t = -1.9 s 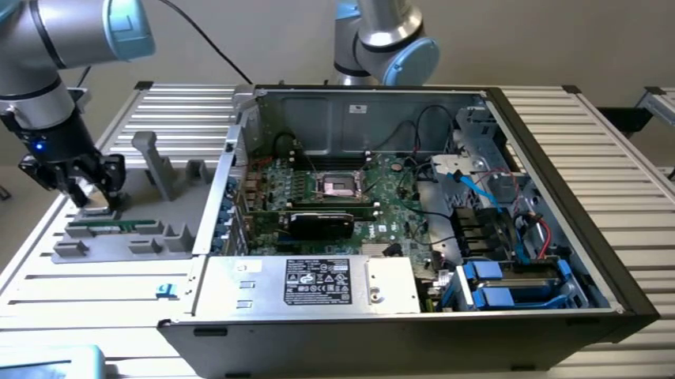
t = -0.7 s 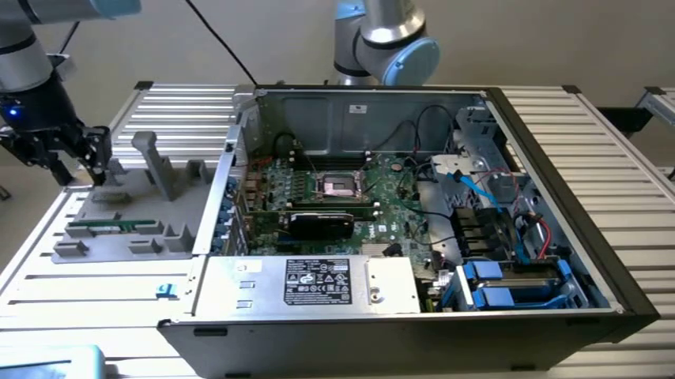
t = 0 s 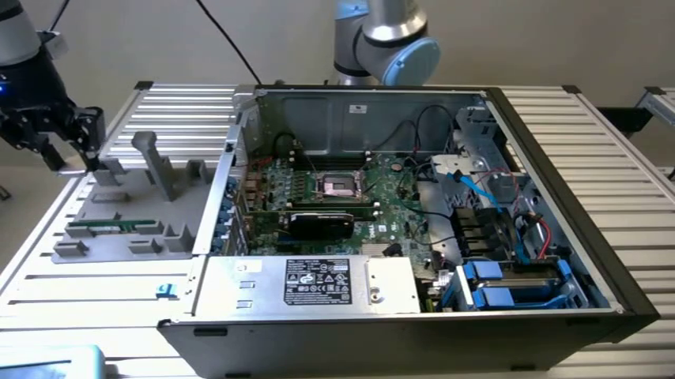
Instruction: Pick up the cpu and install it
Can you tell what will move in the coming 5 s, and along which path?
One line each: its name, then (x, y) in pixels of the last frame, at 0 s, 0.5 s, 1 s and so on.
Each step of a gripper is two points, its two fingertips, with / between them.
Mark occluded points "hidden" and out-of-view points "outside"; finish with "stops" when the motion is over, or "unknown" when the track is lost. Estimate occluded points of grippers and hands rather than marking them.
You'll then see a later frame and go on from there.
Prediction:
silver CPU chip: (74, 166) (72, 154) (74, 144) (81, 134) (88, 126) (97, 120) (107, 114) (119, 108) (132, 101) (150, 98) (168, 95)
gripper: (92, 167)/(60, 167) (91, 156)/(58, 155) (93, 144)/(58, 144) (100, 135)/(65, 135) (108, 128)/(73, 128) (118, 123)/(83, 122) (128, 117)/(92, 116) (140, 109)/(104, 108) (154, 104)/(117, 103) (171, 101)/(135, 100) (188, 99)/(152, 98)

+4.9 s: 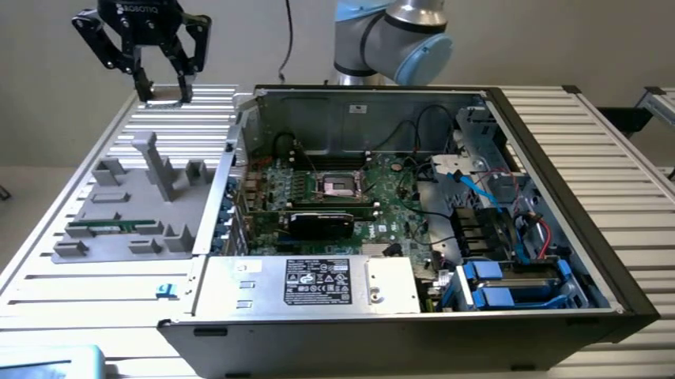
silver CPU chip: (164, 96) (182, 93) (199, 91) (216, 90) (236, 88) (254, 88) (267, 88) (281, 88) (290, 88) (296, 87) (301, 86)
gripper: (185, 100)/(148, 99) (202, 98)/(166, 97) (219, 96)/(183, 95) (237, 94)/(201, 93) (254, 94)/(219, 93) (272, 94)/(237, 93) (288, 94)/(253, 93) (301, 94)/(266, 92) (311, 94)/(276, 92) (319, 93)/(285, 92) (323, 91)/(289, 90)

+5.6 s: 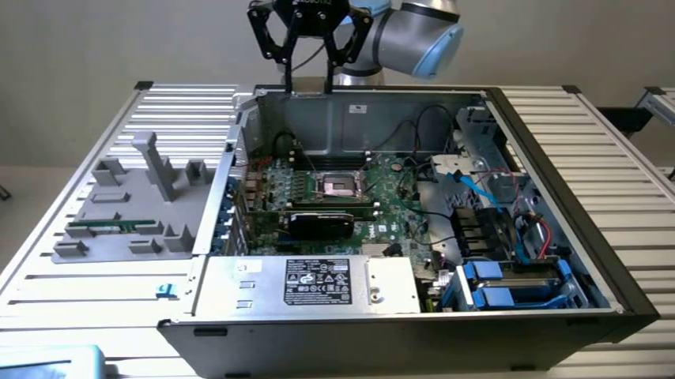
silver CPU chip: (308, 85) (312, 85) (314, 85) (317, 84) (319, 84) (323, 82) (329, 80) (335, 78) stops
gripper: (326, 91)/(292, 89) (330, 90)/(296, 89) (332, 91)/(299, 89) (332, 89)/(299, 87) (335, 90)/(303, 88) (341, 89)/(308, 87) (342, 84)/(311, 82) (350, 83)/(319, 81) stops

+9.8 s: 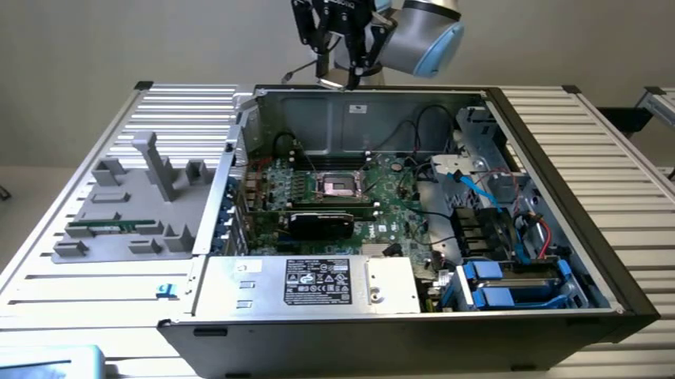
gripper: (351, 87)/(324, 76) (351, 87)/(326, 76) (351, 88)/(327, 76) (350, 89)/(328, 76) (350, 89)/(329, 75) (350, 90)/(331, 75) (349, 90)/(332, 75) (349, 91)/(334, 75) stops

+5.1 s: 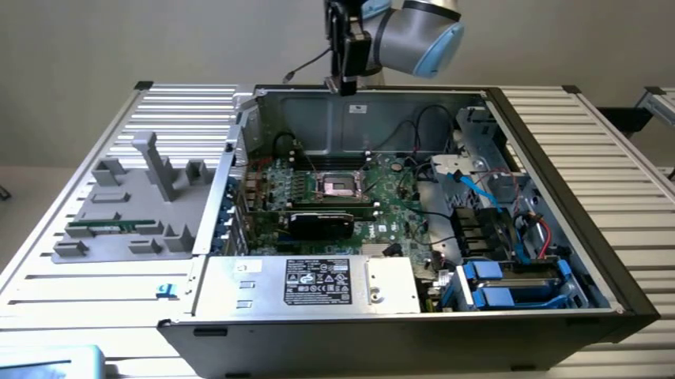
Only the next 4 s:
silver CPU chip: (343, 82) (343, 83) (344, 83) (344, 84) (345, 84) (345, 89) (345, 95) (346, 100) (346, 104)
gripper: (347, 93)/(339, 76) (346, 94)/(341, 76) (346, 94)/(343, 77) (346, 94)/(343, 77) (345, 95)/(343, 78) (345, 100)/(343, 83) (345, 106)/(343, 88) (344, 111)/(343, 93) (344, 116)/(343, 99)

